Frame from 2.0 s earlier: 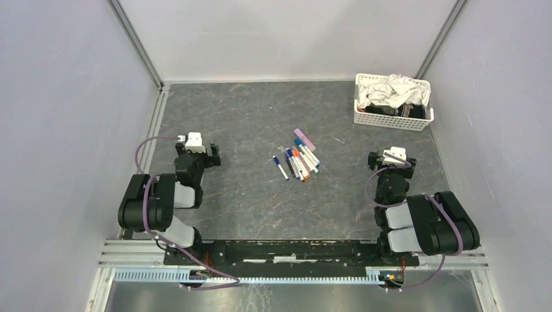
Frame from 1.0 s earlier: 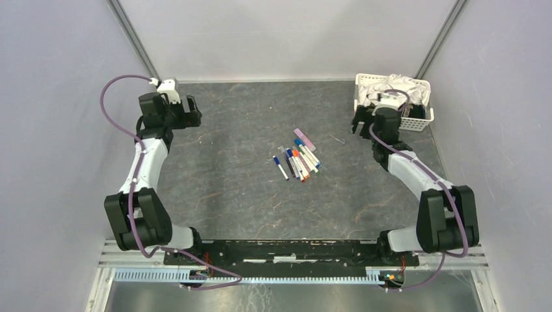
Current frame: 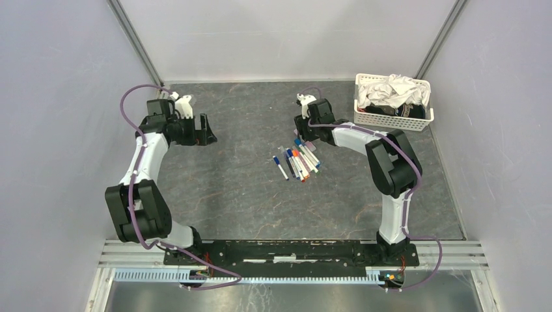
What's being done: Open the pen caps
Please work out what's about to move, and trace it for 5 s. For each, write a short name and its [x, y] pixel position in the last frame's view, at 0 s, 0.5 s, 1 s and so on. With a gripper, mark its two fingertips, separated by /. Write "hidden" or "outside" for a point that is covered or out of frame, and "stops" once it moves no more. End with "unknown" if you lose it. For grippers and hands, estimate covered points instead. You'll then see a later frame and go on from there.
pink highlighter body: [307, 141] [307, 141] [310, 142] [295, 151] [271, 163] [262, 187] [261, 190] [262, 190] [263, 192] [263, 192] [262, 187]
pink highlighter cap: [298, 133] [298, 133] [302, 132] [286, 143] [258, 161] [253, 196] [253, 200] [253, 200] [253, 200] [251, 194] [250, 186]
thin white pen body: [282, 170] [282, 170] [282, 170] [280, 169] [276, 169] [263, 170] hidden hidden [261, 171] stops
dark blue pen cap: [276, 159] [276, 159] [276, 159] [274, 159] [271, 158] [264, 159] hidden [263, 159] [263, 159] [263, 159] hidden
robot's left gripper: [197, 139]/[216, 140] [200, 139]/[219, 140] [200, 139]/[218, 142] [207, 140]/[222, 150] [238, 138]/[244, 160] [216, 145]/[222, 164] [212, 153]/[218, 170] [207, 151]/[218, 165] [205, 149]/[217, 162] [209, 151]/[220, 165] [234, 172]/[236, 192]
robot's right gripper: [299, 136]/[308, 133] [303, 137]/[310, 134] [307, 140]/[312, 138] [305, 136]/[305, 136] [268, 146]/[268, 146] [266, 163]/[271, 154] [267, 206]/[266, 191] [255, 200]/[251, 187] [264, 199]/[261, 188] [266, 194]/[266, 190] [267, 191]/[267, 187]

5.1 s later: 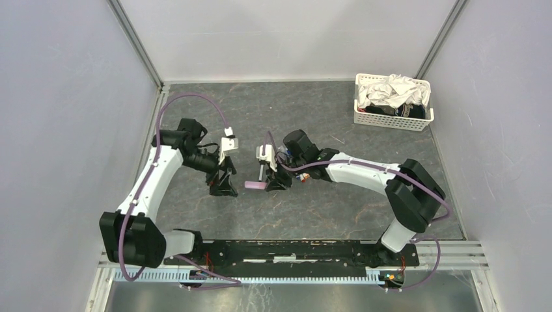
pink highlighter body: [262, 186] [250, 176] [252, 179] [252, 179] [251, 177] [256, 174] [281, 172] [286, 172] hidden hidden [348, 156]
pink highlighter cap: [250, 184] [237, 174] [238, 176] [239, 176] [239, 174] hidden hidden hidden hidden hidden [228, 159]
robot's left gripper: [236, 173]/[237, 194] [238, 167]/[236, 192] [236, 167]/[230, 187] [241, 169]/[238, 176] [241, 167]/[239, 171] [242, 166]/[241, 170] [224, 156]/[224, 161] [227, 161]/[227, 165] [234, 161]/[235, 164] [235, 158]/[236, 163] [237, 132]/[244, 152]
robot's right gripper: [265, 189]/[265, 184] [250, 177]/[249, 173] [248, 180]/[248, 178] [247, 180]/[247, 178] [244, 182]/[246, 177] [247, 180]/[248, 177] [280, 181]/[282, 178] [303, 161]/[306, 158] [346, 155]/[351, 154] [345, 155]/[353, 154] [336, 144]/[349, 141]

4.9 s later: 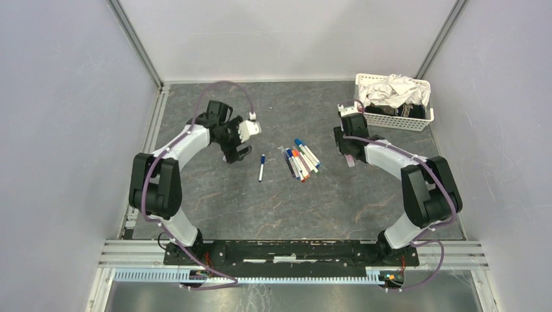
white marker with light blue end: [310, 153] [310, 153] [311, 153] [312, 153] [298, 159] [273, 170] [268, 173] [267, 173] [271, 175] [303, 175] [336, 163]
small light blue cap: [298, 141] [298, 141] [300, 141] [303, 140] [287, 148] [257, 162] hidden hidden hidden hidden hidden
robot's left gripper: [237, 139]/[242, 158] [230, 105]/[242, 127] [229, 120]/[240, 140] [230, 124]/[241, 145] [235, 130]/[242, 151] [250, 147]/[247, 171] [254, 165]/[251, 177] [254, 170]/[254, 171] [252, 169]/[252, 170] [234, 161]/[234, 162] [235, 174]/[235, 175]
robot's right gripper: [341, 148]/[353, 146] [309, 143]/[314, 140] [309, 150]/[311, 149] [312, 152]/[315, 151] [308, 137]/[308, 137] [270, 169]/[270, 169] [264, 170]/[264, 170] [261, 173]/[261, 170] [260, 174]/[260, 174] [294, 174]/[294, 174] [332, 161]/[332, 161]

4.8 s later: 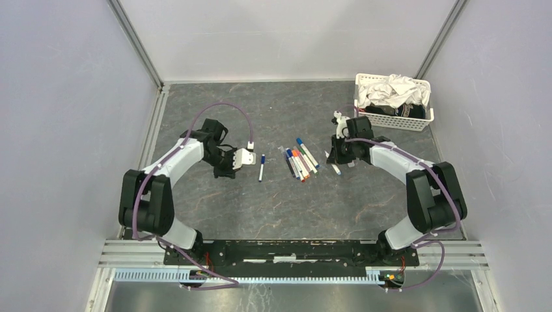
white marker with blue end: [310, 156] [310, 156] [310, 156] [310, 156] [310, 156] [313, 154] [295, 165] [277, 175] [274, 177] [271, 179] [290, 183]
blue marker cap: [299, 141] [299, 141] [299, 141] [299, 141] [299, 141] [304, 141] [282, 153] [261, 163] hidden hidden hidden
robot's left gripper: [235, 175]/[235, 176] [236, 168]/[236, 174] [238, 149]/[240, 168] [229, 113]/[240, 136] [228, 120]/[240, 140] [231, 126]/[242, 146] [247, 149]/[249, 171] [258, 153]/[253, 175] [254, 172]/[253, 176] [254, 173]/[253, 175] [237, 153]/[237, 155]
robot's right gripper: [329, 161]/[329, 161] [339, 159]/[341, 159] [337, 155]/[346, 153] [302, 143]/[308, 140] [307, 153]/[311, 151] [311, 155]/[312, 154] [297, 151]/[297, 151] [276, 179]/[276, 179] [271, 180]/[271, 180] [261, 181]/[262, 179] [282, 185]/[282, 185]

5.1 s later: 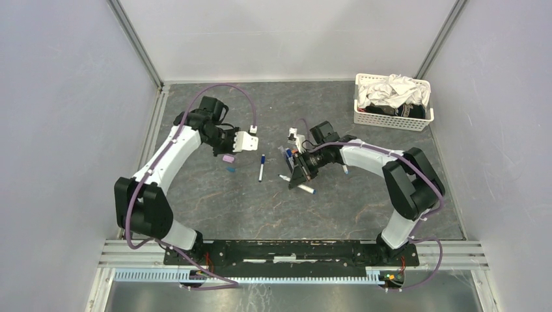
white marker with blue end: [298, 184] [328, 158] [335, 160] [335, 163] [335, 163] hidden hidden hidden [335, 163] stops
thin white pen body: [261, 171] [261, 171] [261, 171] [261, 171] [261, 171] [261, 171] [270, 174] [270, 179] [263, 184] [262, 179] [265, 179]
dark blue pen cap: [263, 159] [263, 159] [263, 159] [263, 159] [263, 159] hidden [265, 167] [259, 171] [249, 177] [249, 173] hidden
robot's left gripper: [236, 151]/[236, 152] [244, 155]/[244, 157] [243, 152]/[243, 159] [244, 144]/[245, 158] [228, 104]/[237, 128] [206, 108]/[221, 124] [211, 118]/[223, 134] [233, 153]/[234, 173] [247, 161]/[244, 180] [250, 171]/[248, 180] [251, 173]/[250, 177]
robot's right gripper: [290, 186]/[290, 186] [322, 155]/[323, 155] [330, 159]/[334, 159] [332, 158]/[338, 157] [298, 154]/[305, 150] [257, 164]/[268, 157] [263, 165]/[264, 165] [265, 172]/[265, 172] [255, 181]/[255, 181] stops

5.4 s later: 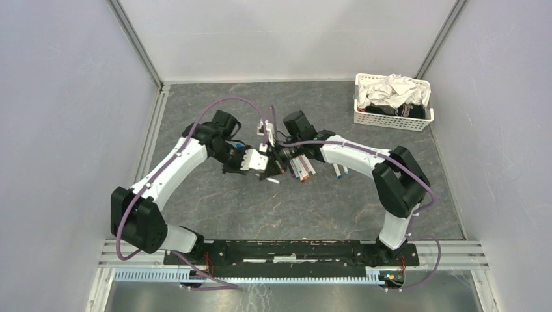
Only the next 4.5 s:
thin white pen body: [267, 178] [308, 172] [346, 155] [346, 155] [348, 157] hidden hidden hidden [348, 157] hidden
white pen with dark blue cap: [294, 162] [294, 162] [294, 162] [294, 162] [294, 162] [294, 162] [294, 162] [293, 161] [275, 158] [261, 175]
robot's left gripper: [247, 169]/[246, 173] [237, 162]/[236, 165] [242, 165]/[242, 168] [244, 152]/[245, 173] [230, 108]/[240, 131] [224, 113]/[236, 134] [225, 122]/[237, 142] [225, 124]/[237, 144] [239, 147]/[241, 171] [254, 161]/[249, 181]
robot's right gripper: [260, 178]/[260, 178] [301, 168]/[301, 168] [337, 151]/[337, 151] [344, 151]/[345, 151] [337, 144]/[347, 143] [296, 155]/[299, 153] [292, 160]/[295, 158] [294, 160]/[294, 160] [276, 157]/[276, 157] [259, 175]/[259, 175]

